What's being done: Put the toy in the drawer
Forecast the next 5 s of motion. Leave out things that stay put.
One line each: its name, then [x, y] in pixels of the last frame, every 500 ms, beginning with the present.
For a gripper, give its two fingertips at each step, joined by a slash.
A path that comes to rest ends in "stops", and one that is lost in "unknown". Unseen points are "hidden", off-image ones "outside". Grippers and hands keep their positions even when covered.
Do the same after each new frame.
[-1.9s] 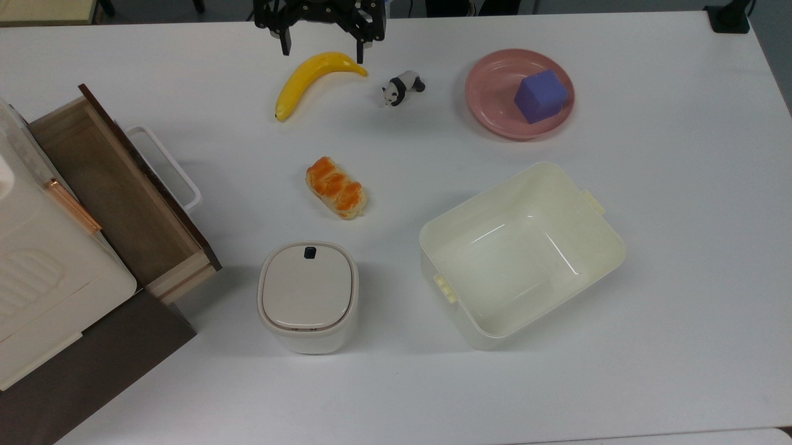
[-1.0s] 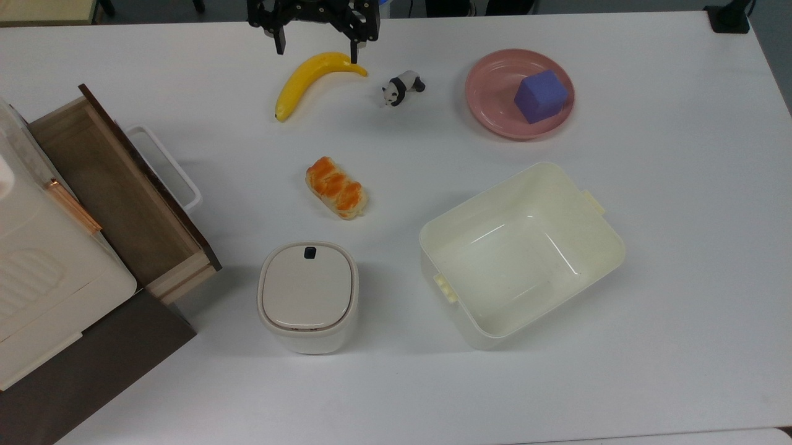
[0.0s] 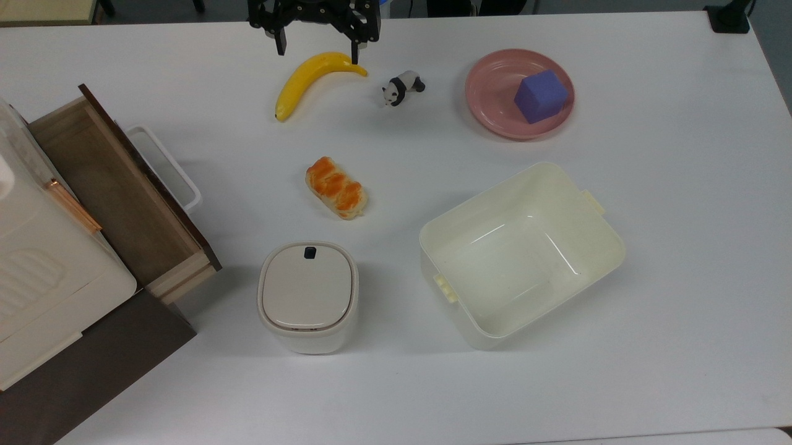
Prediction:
black and white panda toy: [402, 88] [402, 88] [402, 88] [402, 88] [402, 88] [402, 88] [402, 88] [402, 88] [405, 89] [393, 95] [333, 113]
gripper: [285, 50]/[352, 58] [293, 59]/[360, 66] [315, 85]/[379, 89] [318, 86]/[381, 91] [320, 73]/[379, 77] [339, 67]/[392, 74] [363, 72]/[412, 80] [378, 85]/[418, 99] [390, 89]/[416, 98] [391, 98]/[410, 103] [336, 120]/[360, 123]

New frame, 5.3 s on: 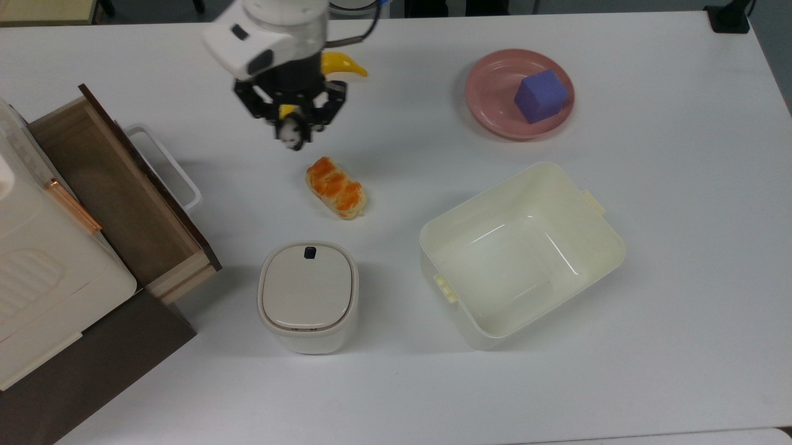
black and white panda toy: [296, 125] [202, 148] [127, 173] [135, 194] [135, 194] [135, 194] [135, 194] [135, 194] [133, 196] [113, 203] [113, 203]
gripper: [282, 134]/[308, 136] [177, 155]/[208, 158] [94, 178]/[138, 182] [91, 177]/[163, 183] [120, 172]/[189, 179] [85, 141]/[155, 151] [77, 139]/[148, 150] [85, 150]/[158, 159] [73, 163]/[148, 173] [44, 154]/[122, 167] [129, 172]/[203, 185]

